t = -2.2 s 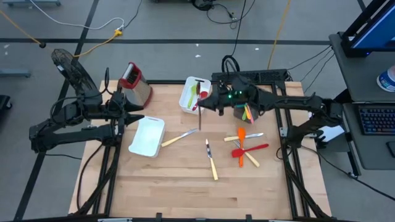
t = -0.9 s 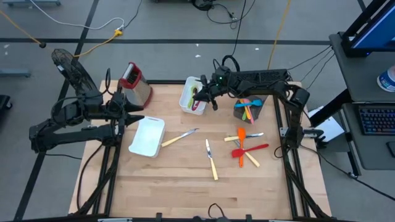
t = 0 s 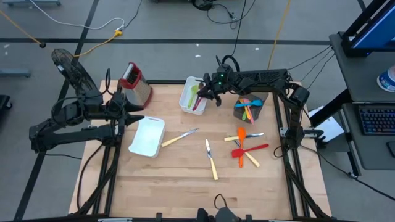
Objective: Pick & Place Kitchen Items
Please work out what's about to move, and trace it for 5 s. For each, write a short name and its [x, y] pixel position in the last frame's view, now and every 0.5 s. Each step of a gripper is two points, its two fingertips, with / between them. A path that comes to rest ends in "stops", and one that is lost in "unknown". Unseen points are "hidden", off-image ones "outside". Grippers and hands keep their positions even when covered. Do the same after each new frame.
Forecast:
robot's right gripper: [197, 93]/[198, 95] [196, 91]/[198, 96] [195, 90]/[196, 94] [199, 115]/[199, 115] [217, 137]/[217, 136] [245, 147]/[245, 145] [256, 152]/[256, 151] [252, 153]/[252, 153] [250, 151]/[250, 150] stops

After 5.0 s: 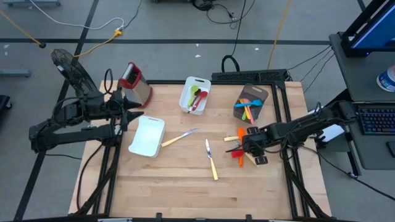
red spatula: [249, 150] [249, 150] [249, 151] [248, 146] [239, 156] [225, 137] [229, 105] [239, 102] [245, 105] stops
robot's right gripper: [251, 153]/[249, 148] [252, 153]/[250, 148] [253, 150]/[252, 148] [251, 148]/[251, 147] [244, 160]/[244, 159] [223, 139]/[223, 139] [226, 106]/[227, 107] [236, 103]/[236, 104] [241, 106]/[242, 108] [245, 107]/[245, 109] [246, 99]/[246, 104]

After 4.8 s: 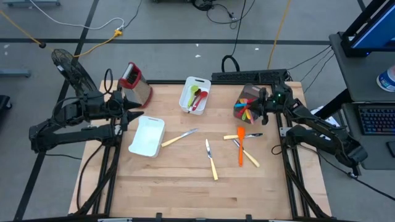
robot's right gripper: [246, 104]/[247, 108] [246, 90]/[244, 94] [240, 100]/[239, 102] [235, 117]/[235, 117] [236, 136]/[236, 136] [236, 150]/[236, 150] [239, 154]/[239, 154] [245, 152]/[245, 152] [246, 157]/[246, 157] [241, 154]/[247, 152] [237, 152]/[247, 149]

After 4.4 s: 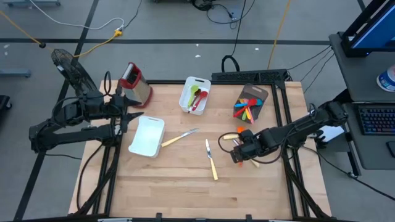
orange spatula: [241, 146] [241, 146] [241, 146] [240, 146] [240, 146] [239, 146] [238, 145] [229, 146] [228, 124] [234, 115] [241, 110]
robot's right gripper: [241, 154]/[247, 152] [237, 152]/[247, 149] [238, 148]/[247, 146] [239, 146]/[247, 145] [240, 146]/[244, 145] [239, 146]/[241, 145] [238, 145]/[240, 145] [228, 147]/[229, 147] [223, 122]/[224, 123] [242, 113]/[242, 114] [246, 109]/[246, 110]

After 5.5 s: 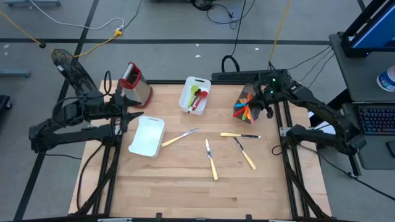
robot's left gripper: [143, 104]/[145, 113] [143, 104]/[145, 113] [143, 104]/[145, 112] [143, 104]/[145, 112] [143, 103]/[145, 111] [142, 100]/[145, 108] [142, 99]/[145, 106] [140, 104]/[141, 113] [123, 107]/[124, 116] [125, 109]/[125, 118] [128, 112]/[128, 121]
robot's right gripper: [246, 104]/[246, 105] [243, 104]/[244, 105] [243, 100]/[245, 103] [242, 90]/[244, 94] [246, 89]/[246, 91] [244, 108]/[244, 108] [237, 123]/[237, 123] [229, 135]/[229, 135] [236, 149]/[236, 149] [249, 159]/[249, 159] [249, 160]/[254, 158]

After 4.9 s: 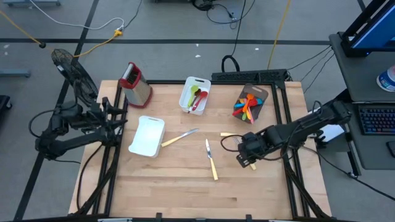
cream-handled knife: [245, 154] [245, 154] [245, 154] [246, 153] [248, 152] [233, 158] [216, 151] [211, 140] [213, 132] [217, 124] [218, 124]
cream-handled knife: [241, 135] [241, 135] [241, 135] [244, 132] [246, 129] stops
robot's left gripper: [128, 112]/[128, 121] [128, 112]/[128, 120] [128, 110]/[128, 119] [128, 110]/[128, 119] [128, 111]/[128, 119] [127, 109]/[127, 116] [127, 108]/[126, 114] [146, 107]/[143, 111] [169, 113]/[166, 117] [184, 121]/[181, 125] [205, 123]/[203, 128]
robot's right gripper: [249, 160]/[253, 158] [249, 161]/[256, 159] [249, 162]/[254, 160] [252, 162]/[256, 161] [252, 163]/[254, 162] [237, 169]/[239, 169] [219, 165]/[220, 165] [212, 149]/[211, 148] [216, 143]/[214, 143] [218, 137]/[216, 137] [219, 140]/[217, 139]

